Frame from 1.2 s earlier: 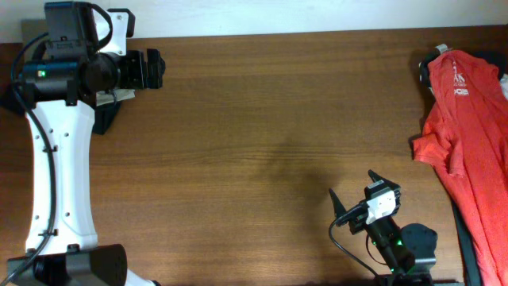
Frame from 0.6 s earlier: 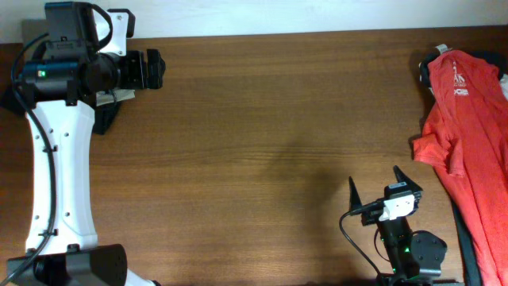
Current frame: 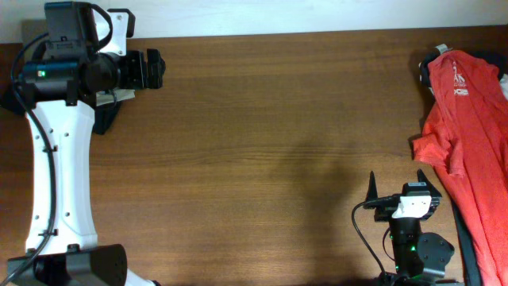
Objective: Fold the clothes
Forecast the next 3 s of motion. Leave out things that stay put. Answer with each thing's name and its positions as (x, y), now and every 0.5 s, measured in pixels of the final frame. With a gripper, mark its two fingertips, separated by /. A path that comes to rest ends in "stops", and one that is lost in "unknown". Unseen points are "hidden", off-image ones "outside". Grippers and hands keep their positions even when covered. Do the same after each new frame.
robot's left gripper: (120, 69)/(164, 70) (122, 79)/(165, 79) (138, 145)/(180, 149) (134, 173)/(178, 179) (131, 182)/(173, 184) stops

